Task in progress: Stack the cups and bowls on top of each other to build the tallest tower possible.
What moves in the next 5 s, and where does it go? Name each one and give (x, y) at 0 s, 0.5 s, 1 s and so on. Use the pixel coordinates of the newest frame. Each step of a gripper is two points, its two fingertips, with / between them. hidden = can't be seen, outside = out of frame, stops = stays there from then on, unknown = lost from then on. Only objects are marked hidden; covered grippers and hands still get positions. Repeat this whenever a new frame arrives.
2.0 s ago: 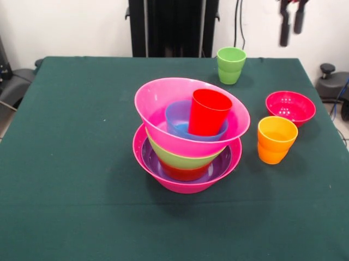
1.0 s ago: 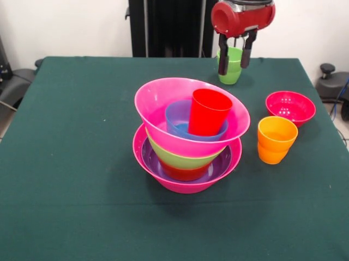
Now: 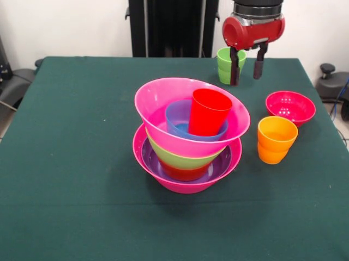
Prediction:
gripper: (255, 76)/(239, 81) (259, 79)/(243, 84) (265, 88)/(248, 94) (276, 97)/(258, 103) (276, 104)/(259, 110) (275, 110)/(258, 117) (276, 114)/(259, 121) (280, 111)/(264, 119) (287, 106)/(271, 115) (282, 108)/(267, 117) (279, 109)/(264, 118)

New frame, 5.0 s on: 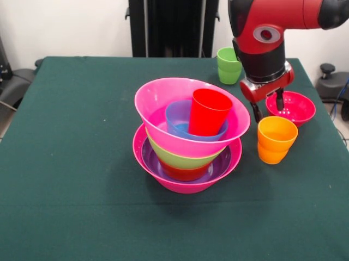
small pink-red bowl: (290, 109) (290, 109) (290, 109) (290, 109) (290, 109) (294, 107) (292, 103) (282, 67) (264, 31) (235, 32) (238, 40)
gripper: (279, 110)/(264, 118) (278, 112)/(263, 120) (279, 113)/(264, 121) (282, 112)/(268, 120) (282, 112)/(268, 120) (276, 116)/(276, 116) (277, 115)/(277, 115) (266, 81)/(266, 81) (246, 36)/(246, 36) (213, 41)/(213, 41) (213, 49)/(213, 49)

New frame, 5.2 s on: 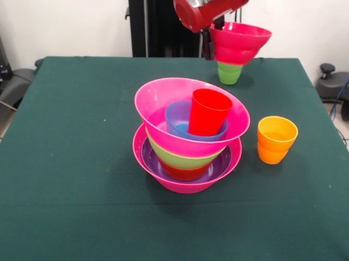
small pink-red bowl: (239, 43) (237, 66) (228, 78) (224, 80) (220, 86) (213, 93) (208, 93) (204, 92) (215, 91) (220, 92) (218, 91)
gripper: (216, 53)/(216, 53) (214, 77)/(214, 77) (206, 91)/(206, 91) (205, 92)/(205, 92) (202, 99)/(202, 99) (193, 106)/(193, 106) (187, 106)/(187, 106) (186, 104)/(186, 104) (195, 94)/(182, 108) (204, 91)/(191, 104) (200, 89)/(187, 102)

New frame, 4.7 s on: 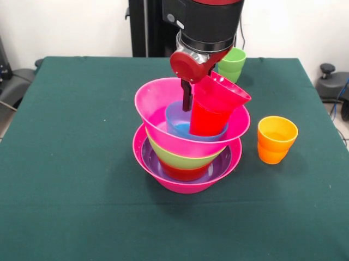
small pink-red bowl: (220, 92) (217, 91) (208, 83) (179, 89) (164, 99) stops
gripper: (204, 90)/(191, 104) (198, 88)/(185, 101) (193, 80)/(179, 92) (194, 56)/(180, 68) (202, 45)/(188, 57) (206, 43)/(192, 54) (213, 36)/(199, 47) (218, 21)/(204, 31) (217, 24)/(203, 34) (217, 27)/(202, 37) (218, 32)/(203, 42)

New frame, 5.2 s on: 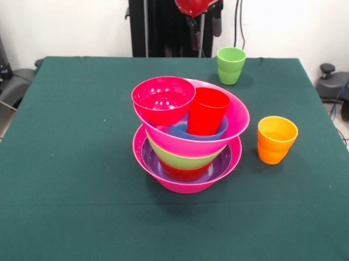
gripper: (216, 35)/(201, 44) (205, 41)/(190, 50) (202, 46)/(188, 55) (220, 61)/(206, 69) (226, 60)/(213, 68) (220, 51)/(206, 58) (217, 47)/(203, 54) (222, 49)/(208, 57) (226, 53)/(212, 61) (226, 58)/(213, 65) (227, 64)/(214, 72)

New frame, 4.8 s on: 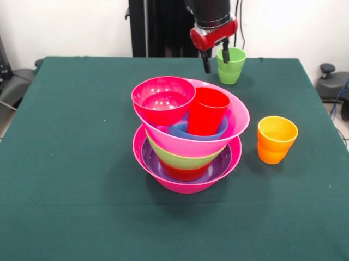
gripper: (225, 62)/(212, 69) (232, 68)/(220, 76) (233, 66)/(221, 74) (235, 65)/(222, 73) (236, 64)/(224, 72) (234, 60)/(222, 69) (231, 54)/(219, 63) (227, 50)/(214, 58) (225, 50)/(213, 59) (228, 53)/(216, 61) (227, 65)/(215, 73)

